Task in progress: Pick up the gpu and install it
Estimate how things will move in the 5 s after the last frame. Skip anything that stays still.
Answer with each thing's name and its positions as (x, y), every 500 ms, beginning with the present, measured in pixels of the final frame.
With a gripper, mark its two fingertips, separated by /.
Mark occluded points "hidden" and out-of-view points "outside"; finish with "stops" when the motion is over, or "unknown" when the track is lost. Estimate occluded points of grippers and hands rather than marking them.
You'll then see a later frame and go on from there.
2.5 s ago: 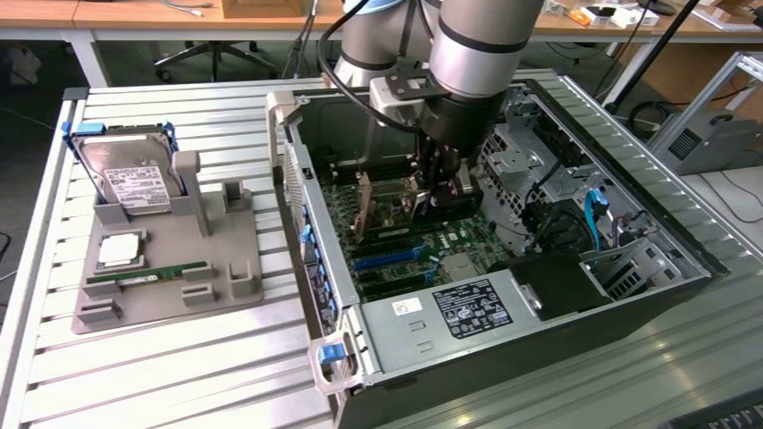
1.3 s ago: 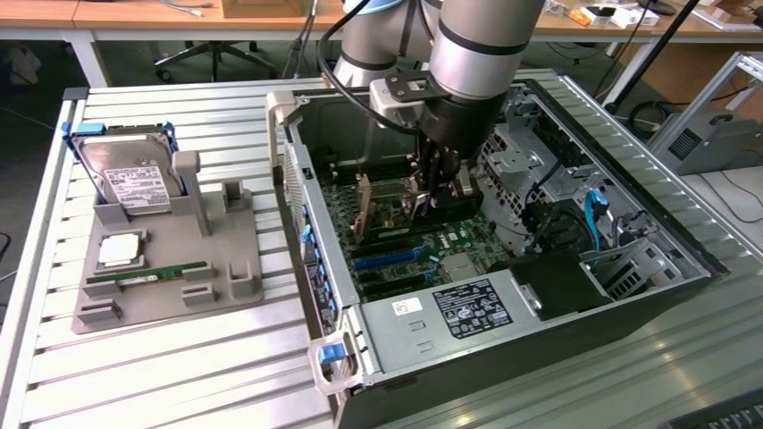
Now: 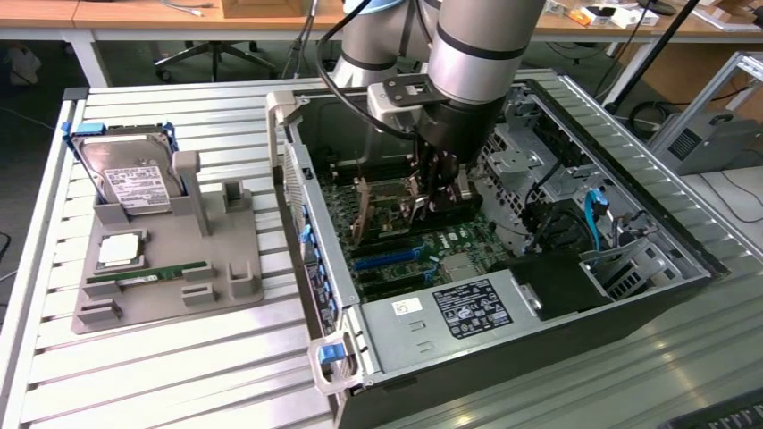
black GPU card with metal bracket: (417, 207) (416, 209) (415, 211) (414, 213) (412, 214) (410, 216) (408, 217) (405, 218) (402, 220) (399, 223) (396, 226)
gripper: (425, 203)/(429, 214) (425, 206)/(429, 217) (422, 208)/(427, 219) (421, 210)/(425, 221) (419, 212)/(423, 223) (416, 214)/(420, 224) (414, 216)/(418, 226) (412, 217)/(416, 228) (409, 218)/(413, 229) (407, 221)/(411, 232) (401, 224)/(405, 234)

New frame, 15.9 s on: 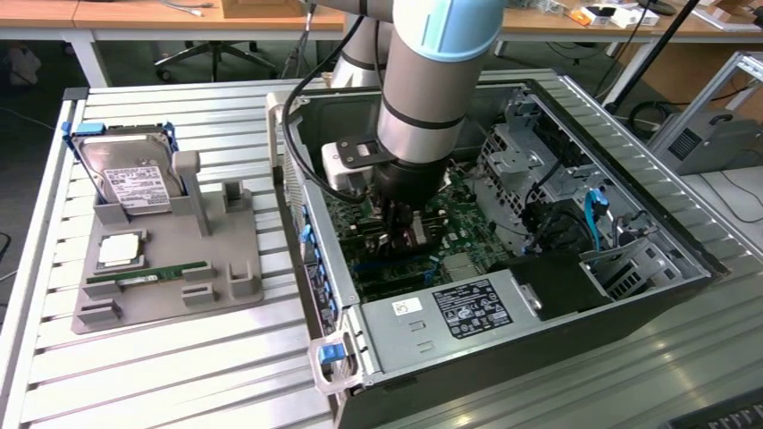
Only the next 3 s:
gripper: (386, 239)/(391, 250) (386, 239)/(391, 250) (386, 240)/(390, 250) (386, 239)/(391, 251) (386, 237)/(392, 252) (387, 230)/(394, 245) (389, 224)/(395, 239)

